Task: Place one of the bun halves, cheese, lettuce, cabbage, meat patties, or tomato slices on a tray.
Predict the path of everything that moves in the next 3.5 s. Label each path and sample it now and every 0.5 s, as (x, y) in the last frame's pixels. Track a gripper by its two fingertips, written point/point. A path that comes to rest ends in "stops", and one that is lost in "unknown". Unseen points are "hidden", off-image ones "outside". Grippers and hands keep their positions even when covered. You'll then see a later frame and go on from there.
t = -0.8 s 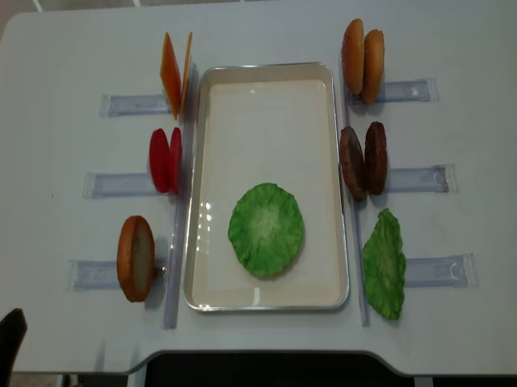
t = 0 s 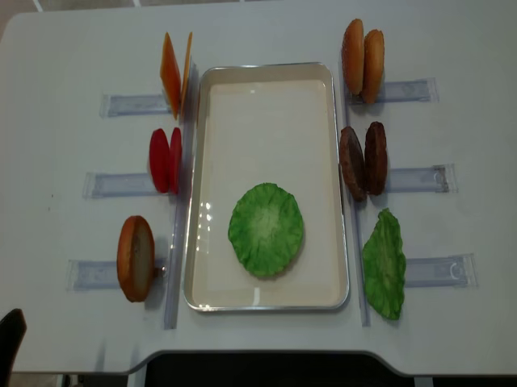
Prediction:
robot's left gripper: outside/(17, 305) outside/(19, 283) outside/(27, 200) (5, 126)/(45, 120) (23, 79)/(61, 73) (82, 82)/(119, 78) (138, 120)/(175, 118) (143, 135)/(179, 132)

